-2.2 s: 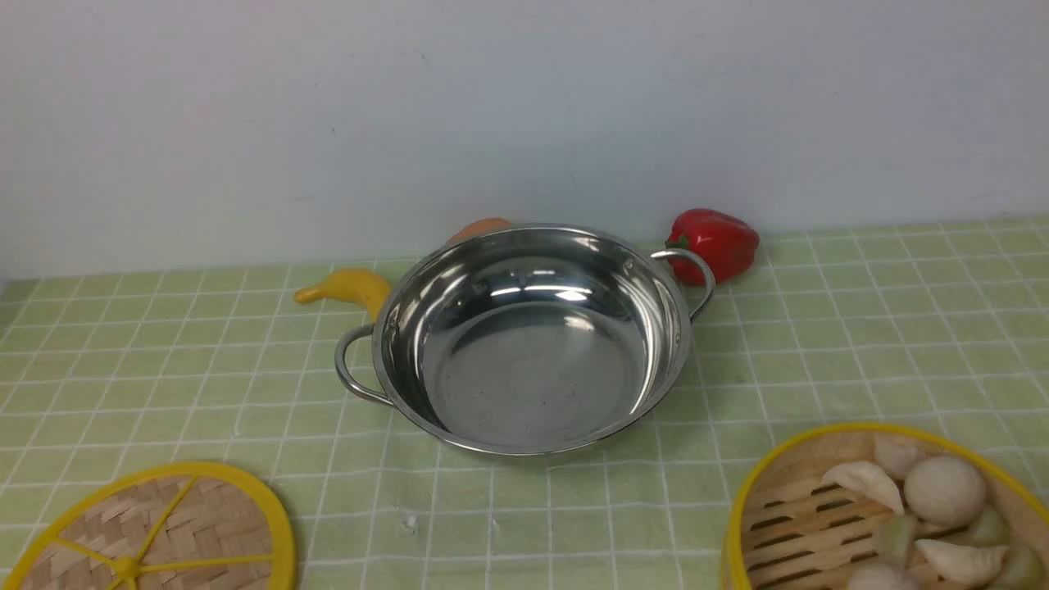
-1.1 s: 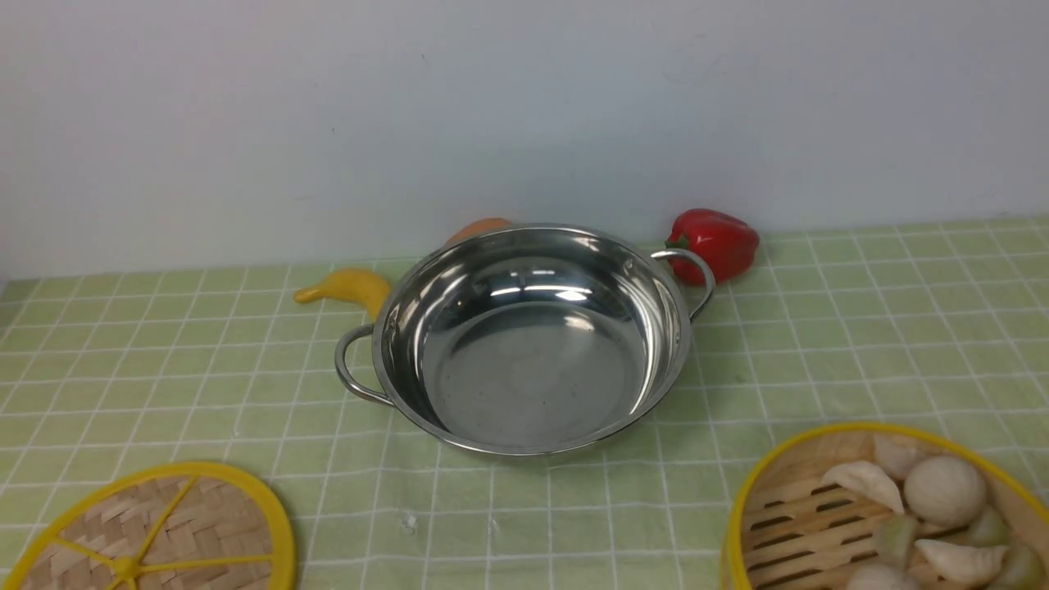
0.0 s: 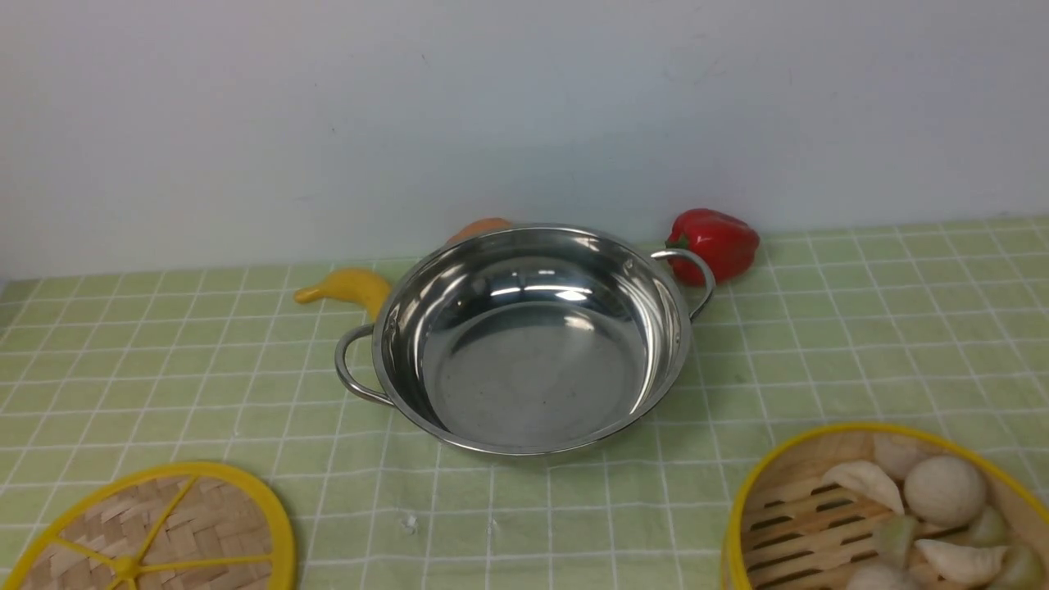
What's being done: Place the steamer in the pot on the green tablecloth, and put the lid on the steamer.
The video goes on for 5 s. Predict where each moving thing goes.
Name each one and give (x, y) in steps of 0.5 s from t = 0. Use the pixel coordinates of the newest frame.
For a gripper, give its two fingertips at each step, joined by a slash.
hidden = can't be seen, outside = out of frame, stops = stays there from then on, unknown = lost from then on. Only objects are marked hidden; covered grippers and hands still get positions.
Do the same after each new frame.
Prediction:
bamboo steamer with dumplings: (898, 549) (898, 549) (898, 549) (898, 549) (898, 549) (898, 549) (877, 470) (856, 391) (796, 298) (654, 270) (561, 324)
robot's right gripper: outside outside outside outside outside outside outside outside (769, 367)/(777, 351) (556, 354)/(558, 340) (544, 408)/(545, 395)

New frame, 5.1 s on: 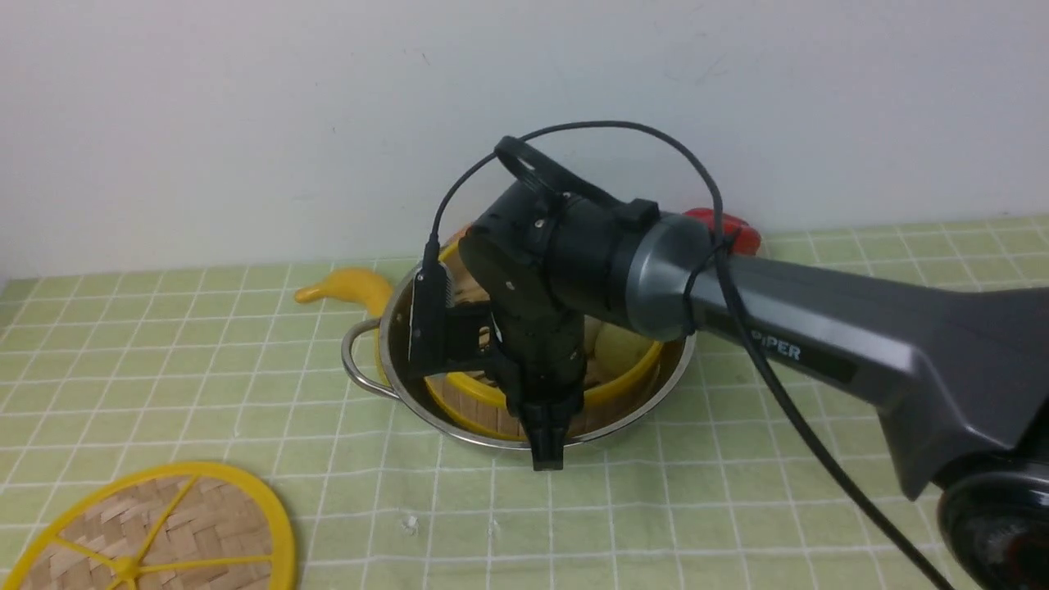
robot's left gripper: outside outside outside outside outside outside outside outside outside outside (49, 458)/(92, 452)
robot's right gripper: (544, 415)/(545, 402) (538, 431)/(542, 380) (479, 255)/(512, 204) (503, 72)/(504, 72) (639, 152)/(641, 150) outside outside outside outside stops

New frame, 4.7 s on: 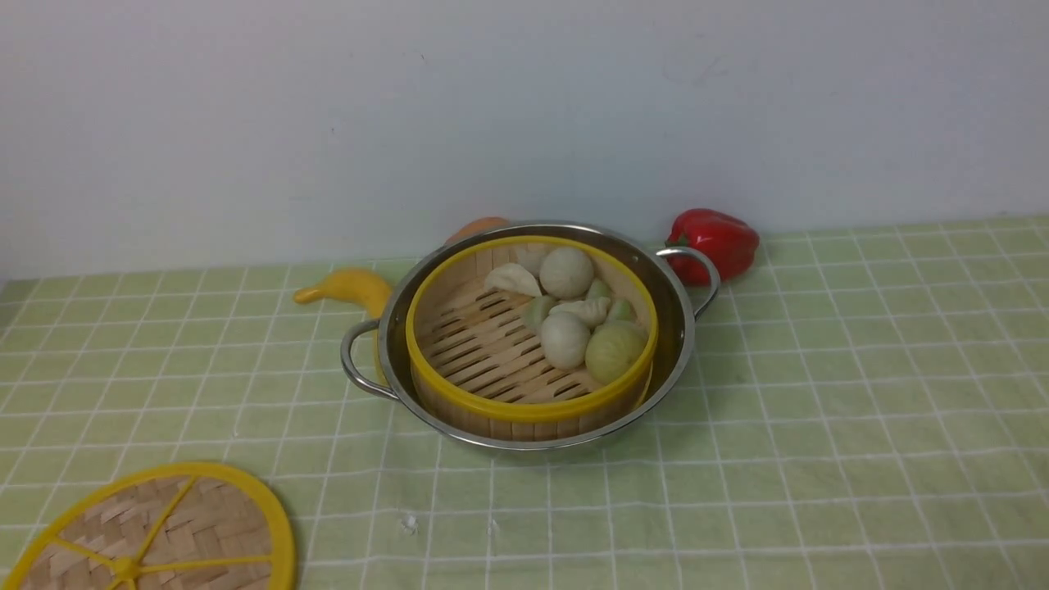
woven yellow-rimmed lid: (139, 572) (139, 572) (139, 572) (140, 572) (148, 568) (162, 546) stops
robot's left gripper: outside (32, 576)/(81, 565) (70, 554)/(113, 546) (114, 569)/(150, 562) (124, 570)/(140, 567) (102, 474)/(102, 474) (99, 462)/(106, 461) (114, 537)/(176, 525) (129, 552)/(174, 544) (131, 547)/(155, 542) (136, 540)/(149, 538)

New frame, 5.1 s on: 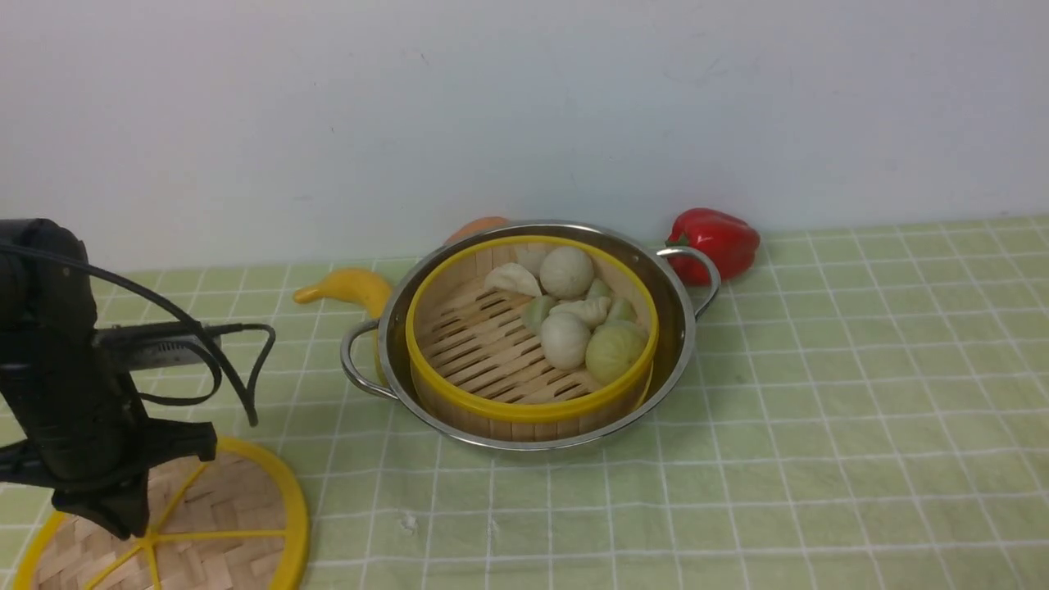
woven yellow-rimmed lid: (157, 542) (157, 542) (157, 542) (157, 542) (157, 542) (153, 538) (133, 479) (212, 286) (462, 228) (507, 270) (524, 294)
robot's left gripper: (135, 533)/(143, 531) (108, 493)/(109, 493) (117, 523)/(177, 513) (128, 542)/(175, 534) (128, 548)/(159, 543) (137, 543)/(155, 540) (99, 480)/(117, 479) (188, 235)/(204, 237) (443, 193)/(454, 201) (506, 253)/(514, 264) (505, 275)/(513, 285)

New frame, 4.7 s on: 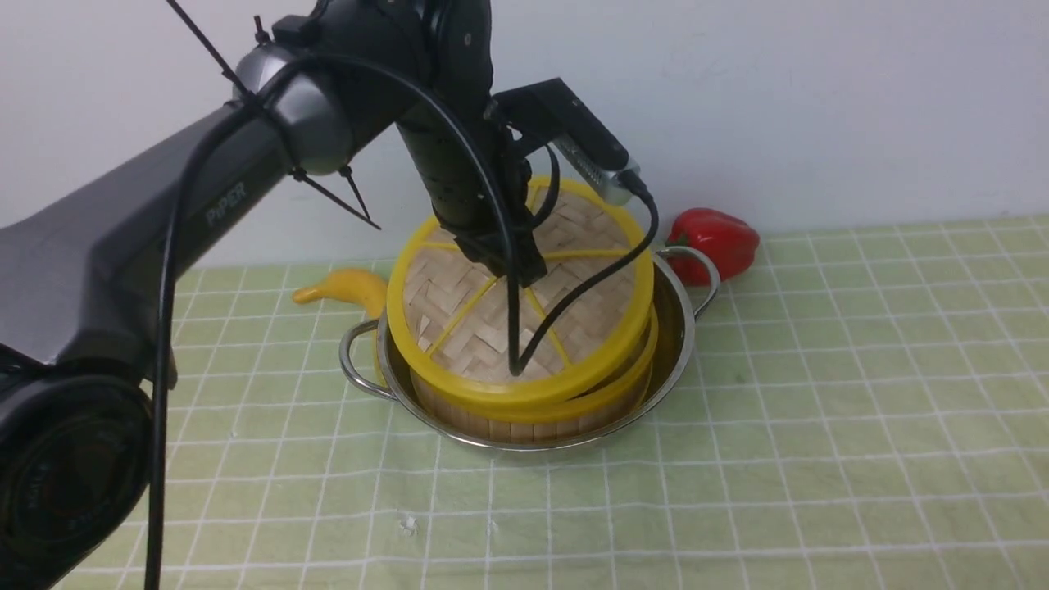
woven yellow-rimmed lid: (521, 293) (526, 294) (529, 300) (529, 307) (530, 312) (531, 317) stops
robot's left gripper: (503, 258)/(511, 269) (508, 282)/(515, 292) (519, 260)/(527, 270) (518, 267)/(525, 277) (520, 279)/(527, 290) (526, 271)/(532, 282) (528, 281)/(534, 291) (509, 276)/(525, 298) (404, 85)/(476, 146) (379, 24)/(426, 61) (97, 36)/(133, 52)

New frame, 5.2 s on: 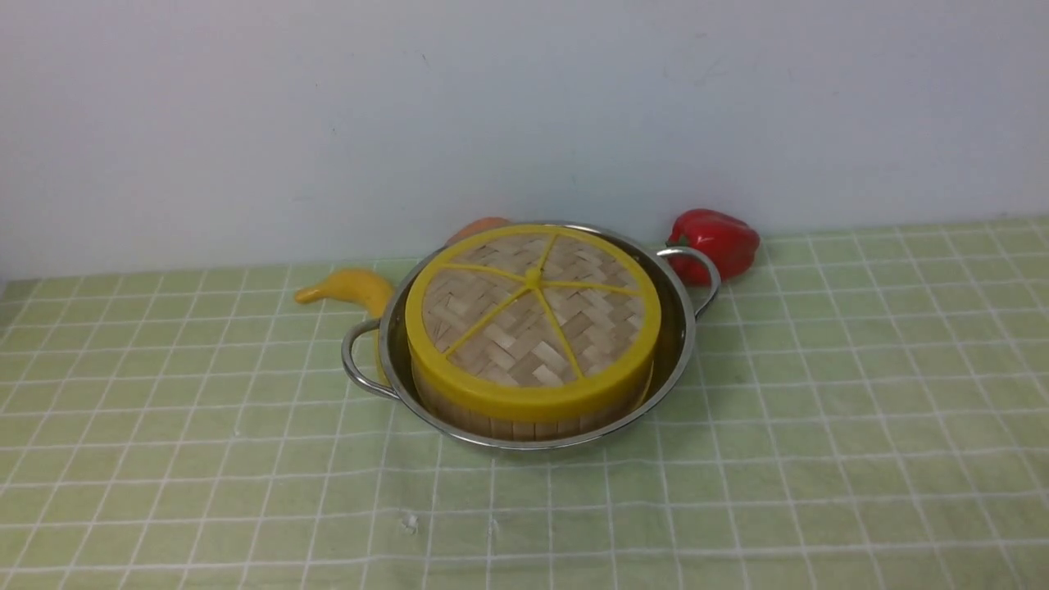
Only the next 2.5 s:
robot's left gripper: outside outside/(30, 552) outside stops

